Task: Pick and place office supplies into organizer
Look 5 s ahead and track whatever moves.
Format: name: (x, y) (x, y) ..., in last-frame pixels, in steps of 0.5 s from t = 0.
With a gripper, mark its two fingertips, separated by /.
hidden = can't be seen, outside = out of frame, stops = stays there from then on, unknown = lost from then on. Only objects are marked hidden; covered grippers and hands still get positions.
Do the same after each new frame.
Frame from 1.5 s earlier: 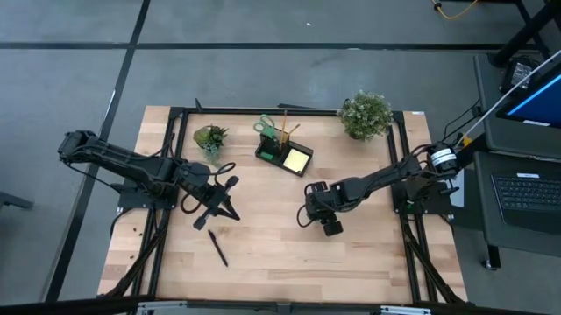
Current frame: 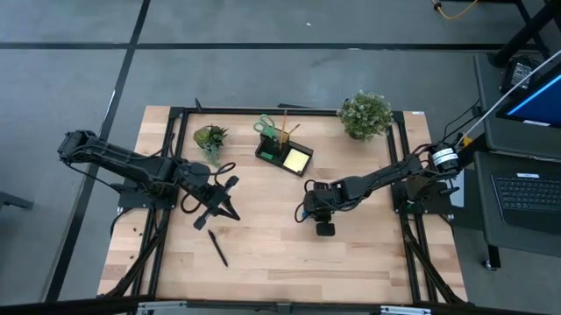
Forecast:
blue eraser: (305, 214) (289, 196) (273, 178) (267, 163) (266, 153) (267, 151) (268, 151) hidden hidden (273, 157) (273, 157)
robot's right gripper: (312, 218)/(312, 213) (299, 215)/(298, 211) (276, 184)/(277, 179) (271, 163)/(272, 158) (269, 157)/(271, 153) (271, 155)/(273, 151) (271, 154)/(273, 150) (271, 154)/(273, 150) (269, 155)/(272, 149) (276, 164)/(277, 160) (295, 190)/(295, 188)

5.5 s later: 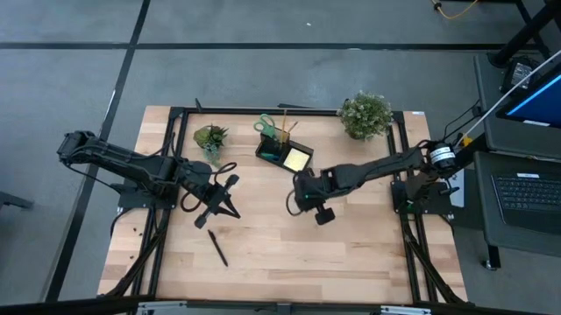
robot's right gripper: (304, 201)/(304, 201) (310, 213)/(310, 213) (303, 207)/(302, 206) (312, 211)/(307, 206) (311, 211)/(306, 207) (311, 212)/(306, 208) (313, 210)/(308, 206) (311, 208)/(306, 204) (312, 206)/(307, 202) (312, 208)/(308, 203) (314, 210)/(310, 205)

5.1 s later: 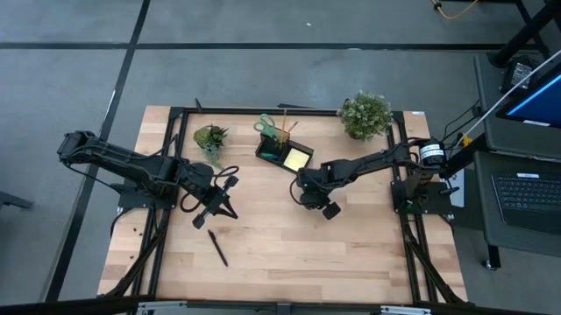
robot's right gripper: (314, 210)/(310, 205) (309, 209)/(308, 205) (304, 208)/(303, 204) (298, 202)/(298, 200) (302, 202)/(302, 200) (301, 206)/(299, 196) (302, 205)/(301, 196) (306, 206)/(304, 196) (305, 203)/(304, 196) (305, 202)/(304, 197) (301, 199)/(300, 195)

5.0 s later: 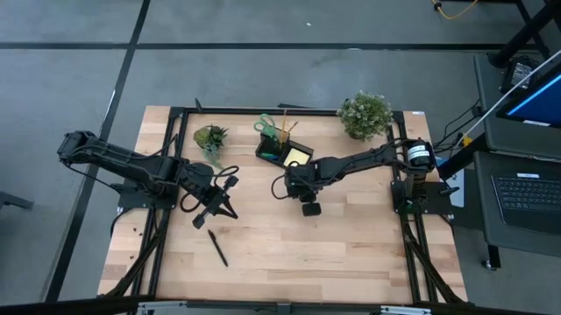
robot's right gripper: (301, 199)/(300, 195) (300, 198)/(299, 195) (295, 194)/(295, 191) (277, 178)/(277, 174) (272, 159)/(273, 156) (269, 159)/(269, 156) (271, 156)/(272, 153) stops

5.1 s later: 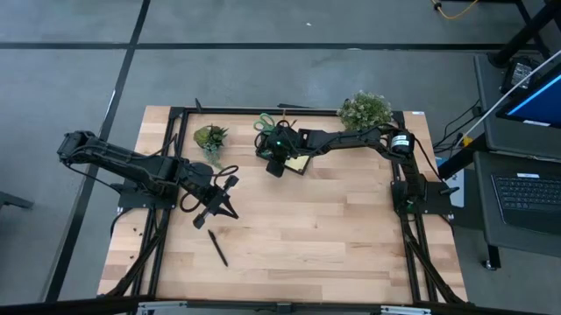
robot's left gripper: (238, 218)/(238, 218) (238, 218)/(238, 218) (238, 218)/(238, 218) (245, 193)/(245, 193) (239, 195)/(239, 195) (239, 191)/(239, 191) (228, 180)/(228, 181) (209, 188)/(213, 190) (206, 186)/(213, 190) (208, 184)/(215, 190) (203, 192)/(212, 196)
robot's right gripper: (270, 154)/(272, 151) (269, 156)/(272, 149) (268, 152)/(270, 147) (269, 152)/(269, 152) (282, 161)/(282, 161) (295, 174)/(295, 174) (302, 176)/(302, 175) (301, 182)/(301, 181) stops

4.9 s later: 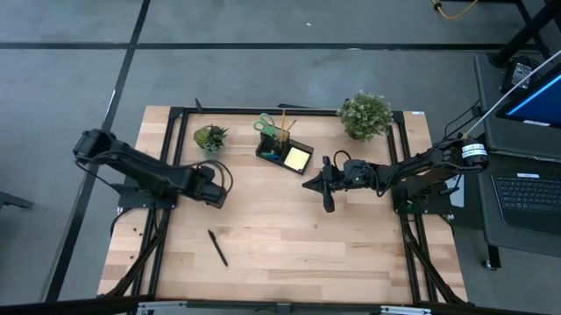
robot's left gripper: (203, 191)/(212, 196) (204, 196)/(213, 200) (204, 193)/(213, 197) (202, 194)/(211, 198) (203, 196)/(211, 199) (203, 195)/(211, 198) (205, 195)/(210, 197) (206, 194)/(209, 196) (213, 190)/(216, 192) (238, 182)/(240, 184) (257, 164)/(259, 166)

